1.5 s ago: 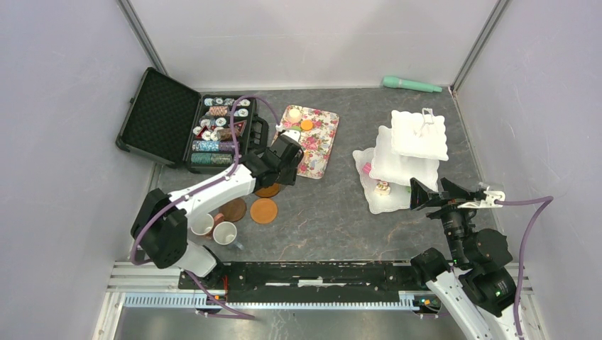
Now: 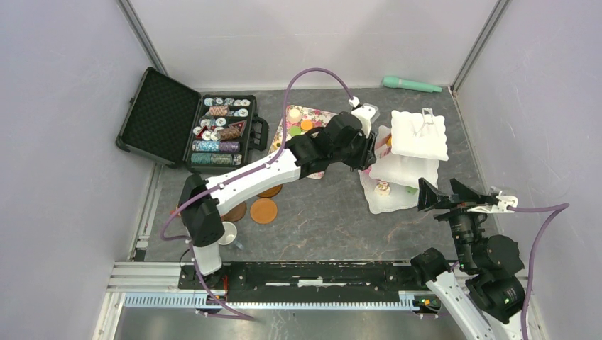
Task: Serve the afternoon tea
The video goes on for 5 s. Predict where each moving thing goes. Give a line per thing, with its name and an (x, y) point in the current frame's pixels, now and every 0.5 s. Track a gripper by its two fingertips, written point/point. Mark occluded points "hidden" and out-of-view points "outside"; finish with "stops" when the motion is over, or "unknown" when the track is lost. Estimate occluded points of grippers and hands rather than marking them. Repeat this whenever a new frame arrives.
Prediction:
pink tongs: (376, 148) (375, 148) (374, 148) (357, 150) (318, 148) (288, 150) hidden hidden hidden hidden hidden
robot's left gripper: (365, 155)/(375, 160) (362, 157)/(374, 162) (357, 154)/(370, 160) (335, 160)/(348, 166) (292, 159)/(305, 163) (262, 168)/(277, 170) (269, 170)/(283, 170) (276, 165)/(291, 164) (278, 166)/(291, 165) (278, 167)/(291, 166) (283, 167)/(294, 167)

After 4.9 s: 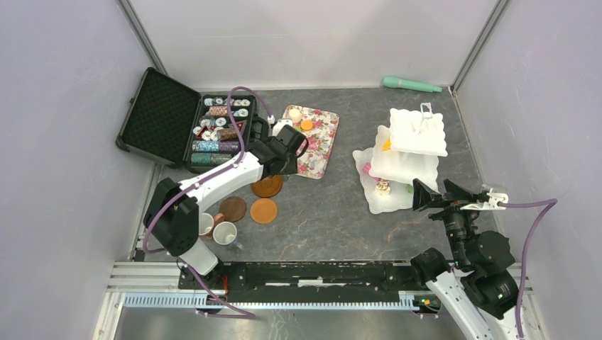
pink tongs: hidden hidden hidden (389, 187) (401, 178) (403, 174) (402, 174) (368, 161) (310, 139) hidden hidden
yellow cake slice: hidden hidden hidden (409, 178) (420, 169) stops
robot's left gripper: (281, 168)/(292, 167) (301, 164)/(311, 165) (328, 187)/(335, 191) (359, 191)/(367, 199) (377, 180)/(385, 189) (377, 178)/(387, 189) (377, 178)/(387, 191) (353, 184)/(363, 197) (298, 160)/(313, 168) (271, 132)/(286, 133) (286, 115)/(300, 116)
robot's right gripper: (415, 177)/(444, 178) (417, 177)/(446, 179) (421, 176)/(450, 178) (426, 176)/(455, 178) (427, 176)/(456, 179) (427, 176)/(457, 179) (427, 176)/(456, 179) (426, 176)/(455, 179) (419, 175)/(448, 177) stops

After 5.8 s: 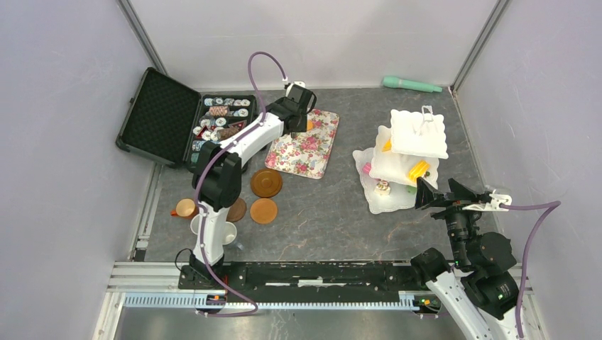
pink tongs: hidden hidden (306, 120) (341, 152) (372, 175) (378, 171) (377, 168) (360, 163) (332, 156) hidden hidden
round cream pastry: hidden hidden hidden (354, 146) (385, 169) (390, 166) stops
robot's left gripper: (289, 127)/(300, 127) (290, 125)/(300, 125) (278, 129)/(290, 129) (322, 166)/(331, 174) (347, 181)/(356, 190) (354, 177)/(363, 185) (352, 174)/(364, 185) (338, 173)/(349, 184) (287, 150)/(302, 155) (285, 133)/(299, 135) (292, 134)/(305, 136)

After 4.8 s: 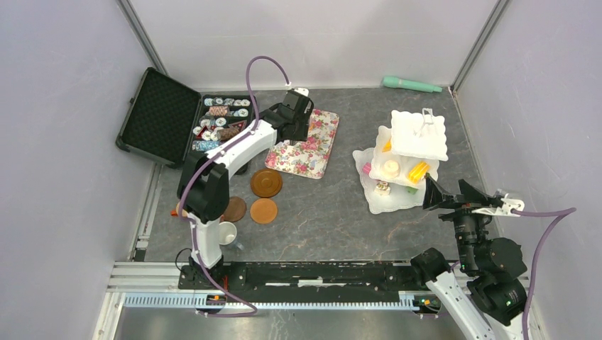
pink tongs: hidden hidden hidden hidden (355, 108) (390, 120) (391, 121) (386, 117) (335, 105) hidden hidden
orange macaron: hidden hidden hidden hidden (367, 101) (403, 115) (406, 119) (406, 125) stops
robot's left gripper: (290, 134)/(303, 135) (294, 136)/(306, 138) (295, 137)/(306, 138) (301, 131)/(312, 133) (337, 121)/(348, 126) (365, 136)/(375, 142) (364, 134)/(377, 142) (359, 131)/(371, 138) (310, 123)/(324, 128) (279, 143)/(293, 144) (284, 150)/(297, 151)
robot's right gripper: (429, 174)/(459, 178) (430, 174)/(460, 178) (430, 175)/(460, 178) (454, 175)/(487, 180) (463, 175)/(497, 181) (462, 175)/(496, 182) (462, 175)/(496, 182) (461, 175)/(495, 182) (456, 174)/(489, 181) stops

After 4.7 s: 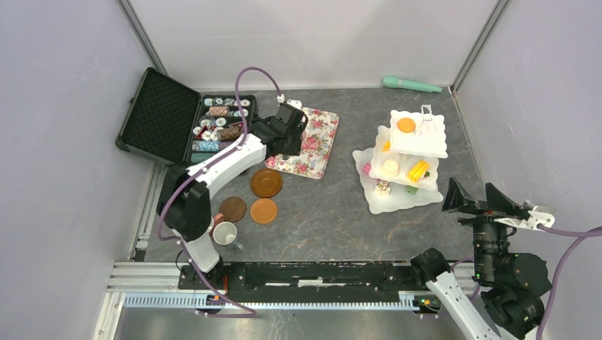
pink tongs: hidden hidden hidden hidden (375, 116) (406, 138) (417, 143) (419, 142) (418, 143) (391, 161) (373, 166)
green macaron: hidden hidden hidden hidden (388, 108) (424, 131) (432, 138) (430, 141) (427, 146) stops
robot's left gripper: (283, 147)/(296, 149) (284, 146)/(296, 147) (285, 145)/(295, 146) (290, 139)/(300, 139) (322, 127)/(332, 131) (373, 147)/(381, 157) (390, 155)/(400, 165) (389, 156)/(398, 166) (388, 151)/(402, 164) (352, 164)/(365, 179) (297, 143)/(320, 150)

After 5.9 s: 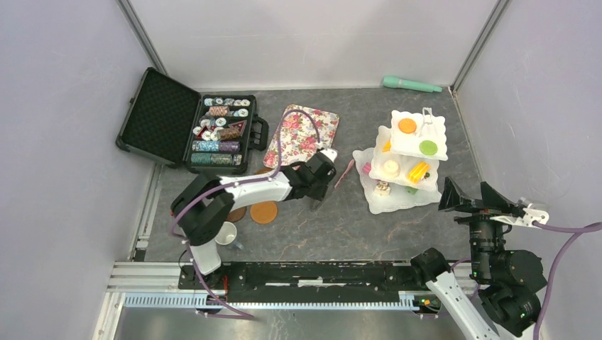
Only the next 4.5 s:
pink tongs: (342, 175) (340, 164) (331, 151) (315, 142) (308, 138) stops
brown wooden saucer: (266, 183) (266, 183) (266, 183) (266, 183) (266, 183) (266, 183) (266, 183) (285, 191) (311, 200) (336, 210)
robot's left gripper: (314, 188)/(324, 193) (323, 192)/(323, 192) (314, 170)/(314, 170) (291, 157)/(291, 157) (279, 165)/(290, 167) (259, 168)/(275, 167) (263, 180)/(277, 178) (282, 196)/(293, 194) (313, 213)/(324, 214) (345, 209)/(355, 211)

